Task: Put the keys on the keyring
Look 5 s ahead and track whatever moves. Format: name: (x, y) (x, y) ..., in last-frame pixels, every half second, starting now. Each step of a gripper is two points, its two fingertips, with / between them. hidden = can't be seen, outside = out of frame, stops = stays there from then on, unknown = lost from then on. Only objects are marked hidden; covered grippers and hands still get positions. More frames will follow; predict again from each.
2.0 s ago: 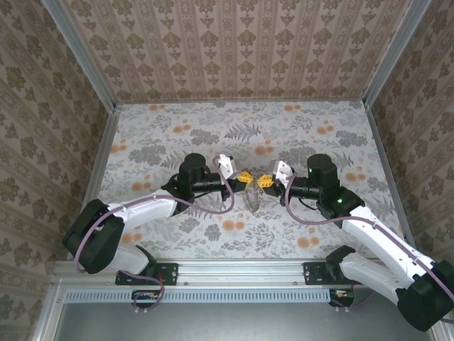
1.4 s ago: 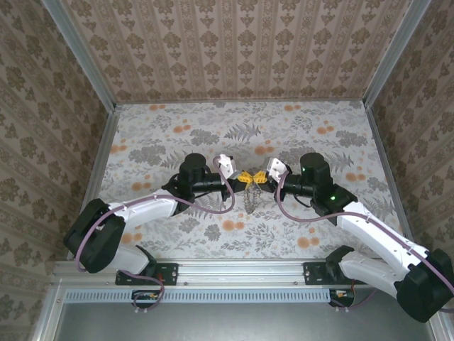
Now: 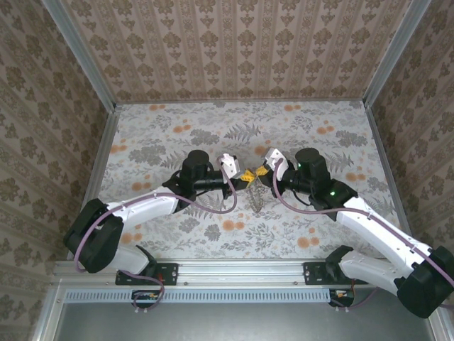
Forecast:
robot's right gripper: (257, 172)/(258, 171) (259, 171)/(259, 171) (264, 170)/(266, 168) (263, 177)/(266, 171) (258, 179)/(258, 175) (258, 179)/(258, 178) (259, 182)/(259, 181) (260, 183)/(260, 183) (260, 189)/(261, 185) (264, 184)/(266, 180) (261, 178)/(262, 175)

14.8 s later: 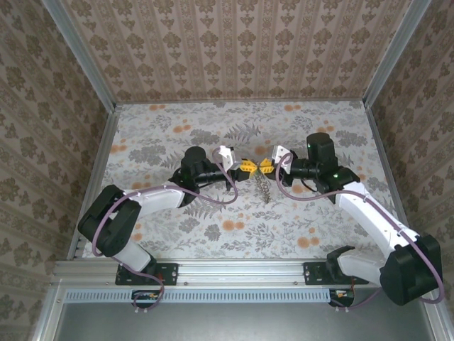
large metal keyring with loops: (262, 183) (258, 185) (256, 185) (255, 187) (255, 188) (255, 190) (254, 190) (253, 189) (253, 189) (250, 190) (238, 188)
robot's left gripper: (256, 168)/(256, 168) (256, 170)/(256, 170) (256, 170)/(256, 170) (255, 168)/(256, 171) (255, 175)/(255, 175) (256, 177)/(256, 177) (255, 177)/(255, 177) (254, 172)/(254, 172) (254, 171)/(255, 175) (256, 179)/(256, 179) (257, 167)/(257, 167)
robot's right gripper: (260, 169)/(261, 165) (259, 170)/(260, 166) (257, 170)/(258, 169) (258, 170)/(258, 170) (258, 175)/(259, 175) (259, 177)/(259, 177) (256, 179)/(256, 176) (255, 174)/(255, 173) (257, 175)/(257, 175) (259, 180)/(259, 179) (248, 174)/(249, 171)

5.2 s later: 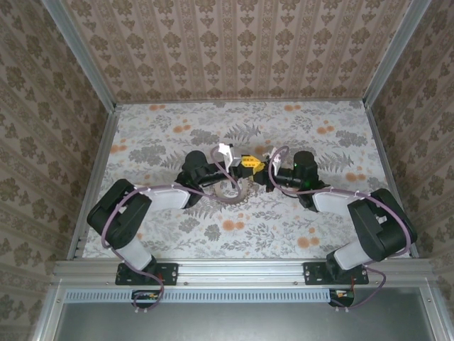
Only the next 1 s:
robot's left gripper: (260, 163)/(260, 163) (231, 154)/(237, 161) (145, 158)/(171, 160)
robot's right gripper: (248, 171)/(248, 170) (280, 157)/(290, 154) (304, 160)/(325, 159)

